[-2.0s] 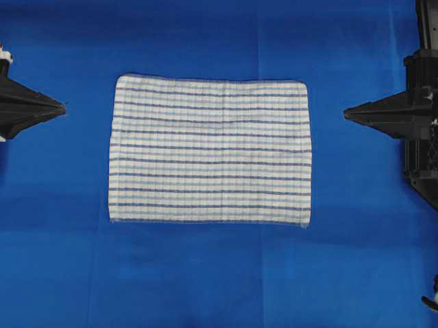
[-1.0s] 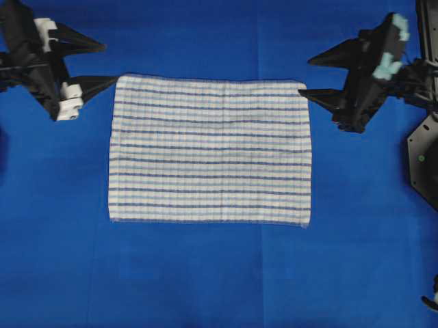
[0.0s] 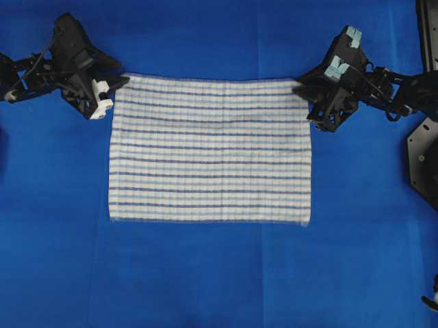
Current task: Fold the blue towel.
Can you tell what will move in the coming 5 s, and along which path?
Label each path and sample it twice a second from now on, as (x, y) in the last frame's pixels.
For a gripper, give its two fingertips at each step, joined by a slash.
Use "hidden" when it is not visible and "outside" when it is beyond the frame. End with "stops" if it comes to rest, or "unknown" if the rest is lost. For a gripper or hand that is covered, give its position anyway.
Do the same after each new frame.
blue-striped white towel: (210, 150) (211, 150) (211, 148) (212, 161) (211, 174) (210, 182) stops
robot's left gripper: (120, 65)/(129, 81) (129, 80)/(131, 84) (129, 78)/(131, 82) (130, 122)/(130, 127) (117, 175)/(117, 180) (119, 193)/(118, 198) (119, 192)/(118, 198) (119, 170)/(113, 207) (123, 125)/(123, 162) (125, 130)/(127, 157) (124, 143)/(125, 146)
robot's right gripper: (295, 91)/(302, 80) (296, 87)/(298, 85) (297, 81)/(299, 78) (303, 113)/(304, 111) (305, 165)/(305, 163) (298, 184)/(299, 181) (298, 191)/(300, 182) (296, 203)/(300, 166) (297, 168)/(306, 134) (294, 166)/(304, 138) (297, 152)/(298, 150)

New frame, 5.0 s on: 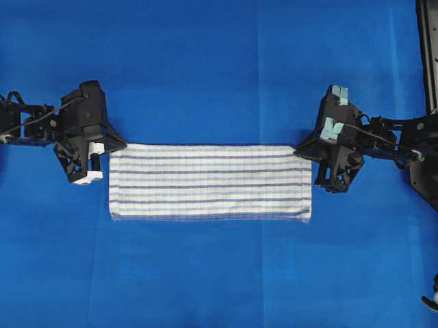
blue-striped white towel: (210, 182) (213, 178) (216, 175) (217, 154) (224, 135) (249, 131) (260, 132) (246, 138) (232, 142) (217, 143) (211, 143)
robot's left gripper: (124, 143)/(125, 146) (127, 144)/(128, 148) (123, 160)/(122, 164) (141, 188)/(141, 191) (206, 207)/(206, 211) (267, 225)/(267, 229) (271, 238)/(271, 241) (252, 233)/(252, 237) (222, 226)/(222, 230) (209, 214)/(207, 249) (178, 165)/(177, 200)
robot's right gripper: (297, 152)/(297, 150) (298, 151)/(299, 148) (306, 152)/(306, 149) (285, 104)/(286, 101) (259, 58)/(260, 56) (277, 45)/(278, 43) (263, 40)/(264, 38) (239, 40)/(241, 38) (218, 36)/(219, 34) (204, 52)/(222, 18) (232, 56)/(249, 22)

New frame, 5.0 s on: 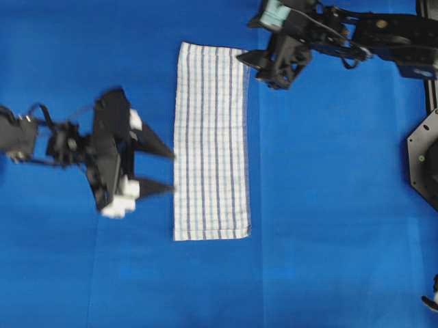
blue-striped white towel: (211, 143) (211, 143) (211, 143) (211, 143) (211, 143) (211, 143) (211, 143) (211, 141) (211, 153) (211, 168) (210, 183)
robot's left gripper: (176, 160)/(176, 195) (161, 73)/(169, 106) (159, 62)/(169, 93) (167, 31)/(181, 58) (171, 30)/(185, 55) (183, 44)/(189, 55) (187, 51)/(189, 55) (185, 40)/(187, 44) (181, 64)/(182, 68) (179, 131)/(180, 135) (176, 193)/(175, 198)
robot's right gripper: (233, 57)/(250, 23) (256, 85)/(270, 49) (254, 80)/(269, 45) (243, 59)/(261, 30) (236, 60)/(255, 34) (241, 55)/(247, 47) (242, 57)/(243, 55) (240, 46)/(241, 44) (240, 70)/(241, 69) (241, 131)/(242, 129) (243, 190)/(244, 188)

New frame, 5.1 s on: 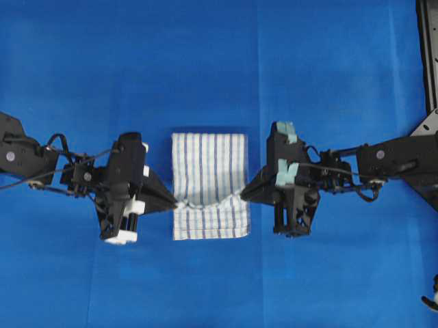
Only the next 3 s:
robot's left gripper: (176, 201)/(175, 206) (175, 215)/(174, 220) (174, 197)/(167, 237) (148, 186)/(136, 230) (98, 160)/(85, 205) (65, 144)/(52, 187) (61, 144)/(47, 186)
robot's right gripper: (243, 199)/(243, 197) (241, 210)/(242, 208) (239, 230)/(241, 189) (271, 202)/(269, 158) (330, 191)/(323, 143) (353, 188)/(345, 144) (354, 187)/(345, 143)

